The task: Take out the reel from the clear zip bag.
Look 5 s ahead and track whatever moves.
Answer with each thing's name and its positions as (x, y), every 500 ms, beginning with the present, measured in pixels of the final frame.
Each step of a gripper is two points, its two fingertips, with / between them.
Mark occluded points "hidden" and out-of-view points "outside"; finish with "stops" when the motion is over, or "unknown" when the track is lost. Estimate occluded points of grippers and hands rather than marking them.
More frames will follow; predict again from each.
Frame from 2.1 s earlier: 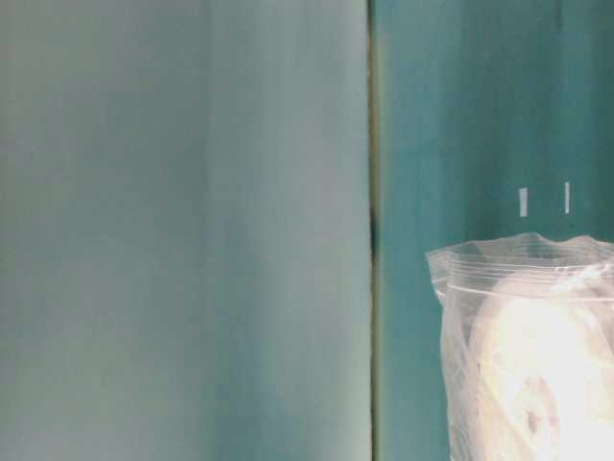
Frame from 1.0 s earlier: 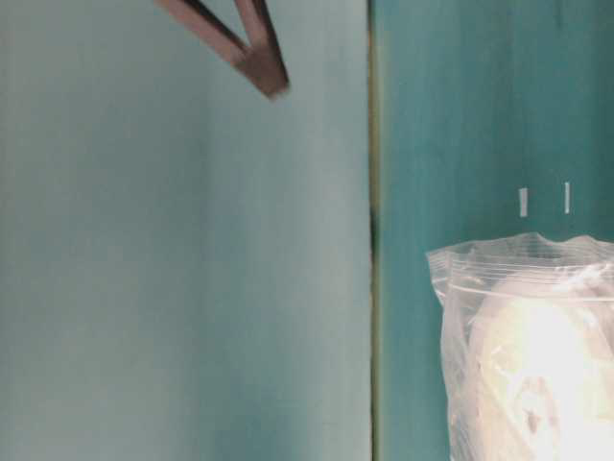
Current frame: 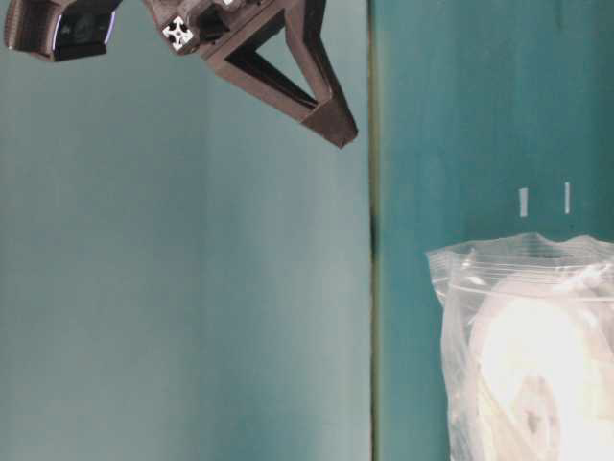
white plastic reel: (543, 386) (543, 386) (543, 374) (543, 366) (543, 367) (543, 367) (543, 367) (544, 378) (544, 385) (545, 382) (546, 357)
black robot gripper: (344, 146)/(355, 135) (351, 148)/(361, 137) (395, 146)/(409, 123) (460, 208)/(474, 172) (504, 281)/(516, 237) (512, 292)/(526, 245) (516, 288)/(532, 239) (520, 303)/(536, 254) (524, 303)/(538, 268) (524, 284)/(532, 269) (526, 243)/(532, 227)

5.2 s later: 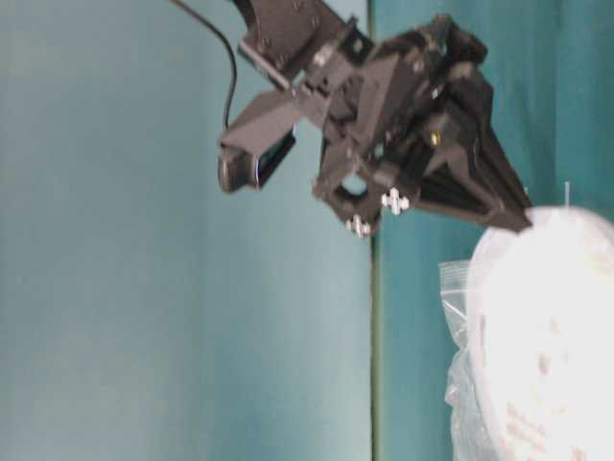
white plastic reel: (546, 348) (545, 276) (545, 204) (544, 136) (542, 90) (542, 73) stops
clear zip bag: (532, 359) (531, 355) (529, 352) (529, 351) (531, 348) (532, 346) stops
black robot gripper: (527, 227)/(531, 210) (525, 147)/(530, 131) (522, 71)/(527, 55) (518, 31)/(524, 14) outside outside outside outside outside outside outside

